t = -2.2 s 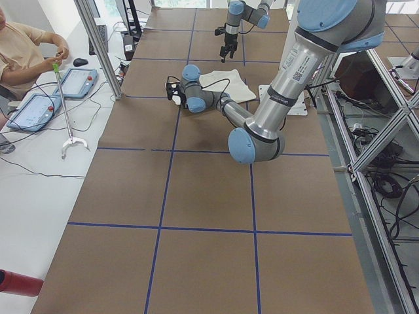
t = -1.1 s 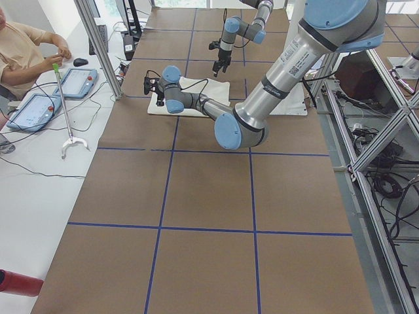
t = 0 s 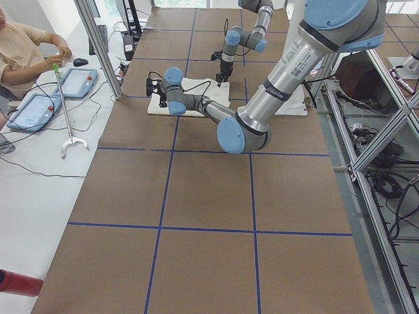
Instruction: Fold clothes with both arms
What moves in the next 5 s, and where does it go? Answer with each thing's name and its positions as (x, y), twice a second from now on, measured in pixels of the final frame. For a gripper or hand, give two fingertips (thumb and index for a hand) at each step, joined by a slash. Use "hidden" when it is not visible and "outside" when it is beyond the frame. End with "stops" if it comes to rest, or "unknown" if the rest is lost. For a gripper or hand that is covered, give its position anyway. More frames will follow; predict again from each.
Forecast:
robot's left gripper: (161, 105)/(161, 95) (161, 106)/(161, 97) (175, 107)/(175, 97) (211, 106)/(208, 97) (226, 114)/(222, 105) (229, 119)/(224, 110) (229, 119)/(225, 112) (227, 116)/(227, 116) (236, 103)/(236, 102) (241, 82)/(241, 82) (215, 84)/(215, 83)
robot's right gripper: (219, 87)/(225, 83) (222, 85)/(222, 85) (222, 82)/(222, 82) (225, 80)/(225, 80) (225, 80)/(225, 80) (225, 80)/(225, 80) (225, 80)/(225, 80) (225, 80)/(225, 80) (228, 78)/(228, 78) (232, 67)/(232, 67) (209, 67)/(209, 67)

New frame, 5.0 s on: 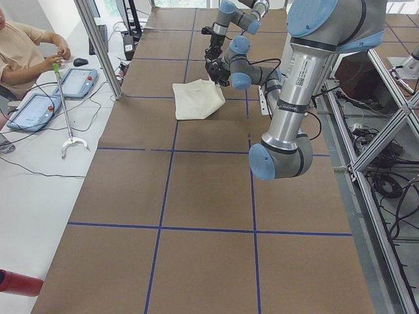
robot's left gripper: (217, 83)/(216, 83) (199, 91)/(199, 91) (195, 100)/(195, 100) (193, 106)/(193, 106) (190, 109)/(190, 108) (177, 114)/(175, 109) (171, 107)/(170, 101) (180, 102)/(179, 95) (185, 103)/(184, 96) (196, 103)/(196, 95) (208, 108)/(207, 100)
robot's right gripper: (210, 66)/(211, 66) (195, 73)/(196, 73) (191, 78)/(191, 78) (189, 81)/(189, 81) (185, 84)/(186, 84) (176, 80)/(182, 78) (172, 76)/(181, 74) (180, 83)/(189, 80) (180, 85)/(191, 82) (184, 86)/(187, 85) (184, 85)/(185, 85)

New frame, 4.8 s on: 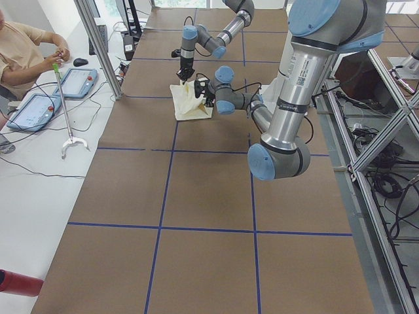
robot's left gripper: (206, 105)/(205, 98) (209, 109)/(208, 102) (206, 110)/(207, 102) (207, 112)/(208, 104) (204, 109)/(205, 102) (205, 106)/(205, 105) (213, 107)/(213, 107) (219, 108)/(219, 107) (216, 109)/(217, 101) (200, 110)/(200, 105) (194, 113)/(194, 109)

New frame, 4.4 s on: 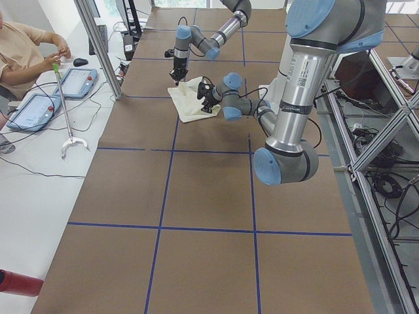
hand on the left: (62, 55)/(61, 62) (62, 55)/(61, 62) (62, 55)/(61, 62) (62, 55)/(61, 62) (62, 55)/(61, 62) (62, 56)/(61, 62) (61, 56)/(60, 62) (61, 56)/(60, 62) (61, 55)/(60, 62) (61, 55)/(60, 62) (51, 48)/(50, 53)
robot's left gripper: (202, 111)/(203, 104) (195, 112)/(195, 108) (192, 115)/(192, 111) (187, 115)/(187, 111) (187, 116)/(187, 112) (184, 112)/(184, 112) (184, 114)/(184, 113) (184, 118)/(184, 118) (184, 121)/(184, 121) (177, 123)/(177, 118) (165, 143)/(171, 128)
robot's right gripper: (178, 86)/(178, 86) (178, 86)/(178, 86) (178, 86)/(178, 86) (178, 86)/(178, 86) (178, 86)/(178, 86) (178, 86)/(178, 86) (176, 87)/(176, 87) (171, 91)/(175, 90) (166, 90)/(177, 87) (165, 80)/(175, 78) (168, 56)/(176, 52)

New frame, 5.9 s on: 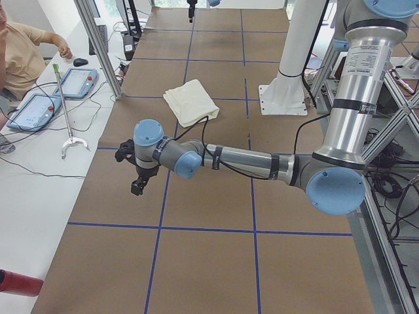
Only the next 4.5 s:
hand on the left: (2, 10)/(0, 6) (10, 16)/(14, 14) (28, 27)/(36, 27) (57, 46)/(61, 47) (53, 57)/(56, 62) (44, 60)/(47, 65) (34, 62)/(37, 67) (31, 62)/(34, 67) (39, 58)/(42, 63) (47, 55)/(50, 59)
robot's left gripper: (140, 192)/(154, 175) (155, 204)/(166, 185) (163, 207)/(173, 187) stops

